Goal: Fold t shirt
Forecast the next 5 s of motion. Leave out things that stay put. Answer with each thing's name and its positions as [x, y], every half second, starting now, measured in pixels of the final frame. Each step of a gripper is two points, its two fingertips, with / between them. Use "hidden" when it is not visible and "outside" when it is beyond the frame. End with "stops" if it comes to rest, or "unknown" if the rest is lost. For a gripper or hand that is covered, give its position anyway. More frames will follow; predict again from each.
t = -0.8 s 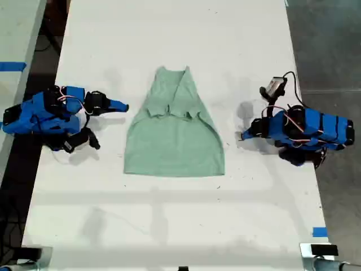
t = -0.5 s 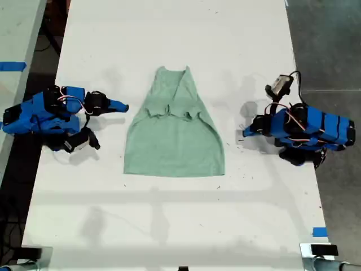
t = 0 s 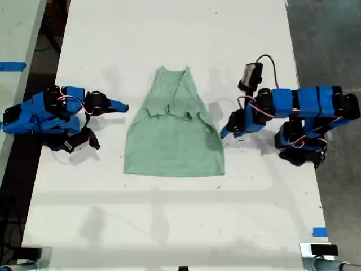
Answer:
robot's right gripper: [233, 135]/[225, 134] [225, 146]/[218, 145] [226, 143]/[225, 143] [196, 137]/[194, 137] [187, 144]/[175, 147] [210, 133]/[208, 133] [243, 142]/[242, 142] stops

